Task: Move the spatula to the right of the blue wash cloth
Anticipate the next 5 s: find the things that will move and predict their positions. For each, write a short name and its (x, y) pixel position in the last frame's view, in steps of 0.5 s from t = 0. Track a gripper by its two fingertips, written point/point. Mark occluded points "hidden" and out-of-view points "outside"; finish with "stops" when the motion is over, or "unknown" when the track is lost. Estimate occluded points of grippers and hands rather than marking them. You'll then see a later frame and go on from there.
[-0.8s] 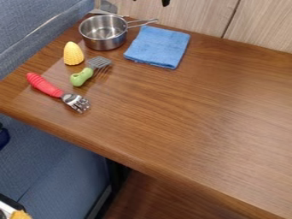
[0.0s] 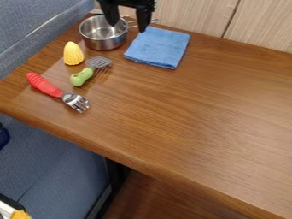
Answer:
green-handled spatula: (90, 71) (90, 71) (90, 71) (88, 70) (86, 69) (106, 68) (141, 66) (175, 64) (185, 69) (188, 74) (188, 74)
black robot gripper: (113, 26)/(142, 32) (84, 51)/(111, 59) (69, 71)/(94, 78) (70, 75)/(90, 81) (70, 78)/(86, 83) (92, 79)/(106, 84) (127, 78)/(143, 82) (163, 77)/(181, 81) (173, 82)/(191, 86) (176, 85)/(194, 90) (168, 75)/(197, 82)

